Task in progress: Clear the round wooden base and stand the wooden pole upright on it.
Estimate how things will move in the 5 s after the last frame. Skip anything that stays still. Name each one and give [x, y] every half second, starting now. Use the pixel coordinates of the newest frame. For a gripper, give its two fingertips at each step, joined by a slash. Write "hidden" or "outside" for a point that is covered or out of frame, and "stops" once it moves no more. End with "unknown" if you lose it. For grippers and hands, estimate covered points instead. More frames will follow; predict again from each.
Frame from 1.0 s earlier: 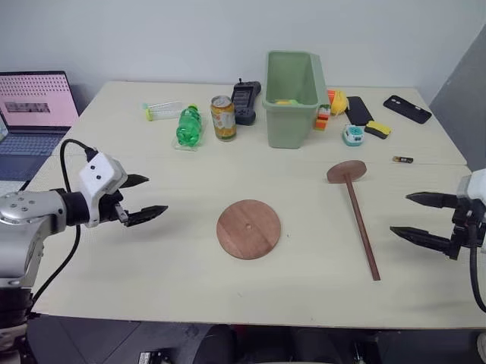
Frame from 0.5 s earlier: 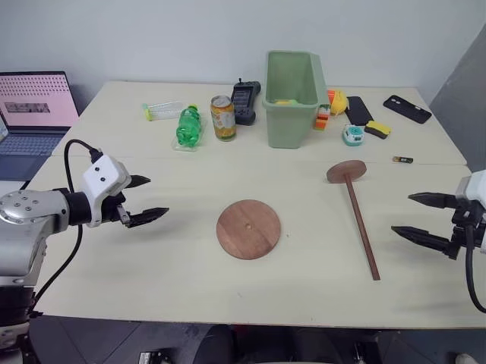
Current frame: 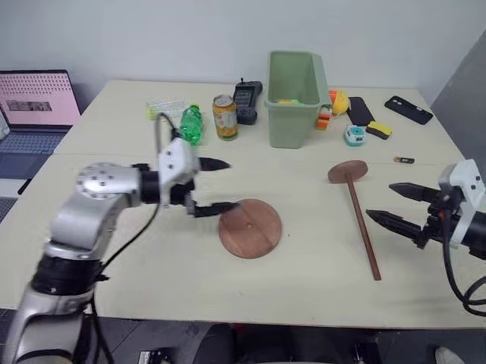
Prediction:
wooden pole with round top: [355, 206] [355, 206] [355, 206] [355, 198] [355, 191] [331, 170] [289, 162] [248, 154] [245, 158] [243, 163] [240, 166]
left gripper: [241, 204]/[231, 166] [284, 224]/[285, 182] [293, 231]/[295, 189] [286, 230]/[287, 188] [279, 228]/[279, 187] [256, 225]/[252, 185] [232, 237]/[226, 197] [208, 249]/[200, 209] [210, 251]/[203, 212] stops
right gripper: [366, 211]/[389, 186] [340, 189]/[369, 180] [340, 199]/[351, 193] [340, 192]/[349, 186] [340, 185]/[347, 179] [312, 166]/[317, 163] [269, 167]/[275, 163] [225, 168]/[232, 164] [224, 173]/[232, 168] [223, 178]/[230, 172] [220, 183]/[228, 176]

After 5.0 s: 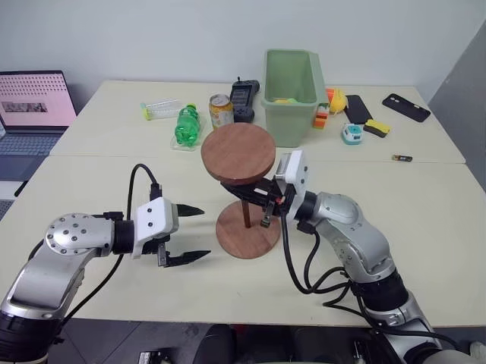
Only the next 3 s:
left gripper: [211, 251]/[204, 212] [212, 250]/[205, 211] [212, 248]/[205, 211] [212, 248]/[204, 211] [212, 248]/[204, 211] [214, 245]/[206, 207] [216, 242]/[207, 204]
right gripper: [220, 183]/[228, 176] [218, 181]/[225, 175] [219, 183]/[227, 176] [221, 184]/[229, 177] [235, 217]/[243, 205] [241, 230]/[249, 212] [250, 231]/[254, 212]

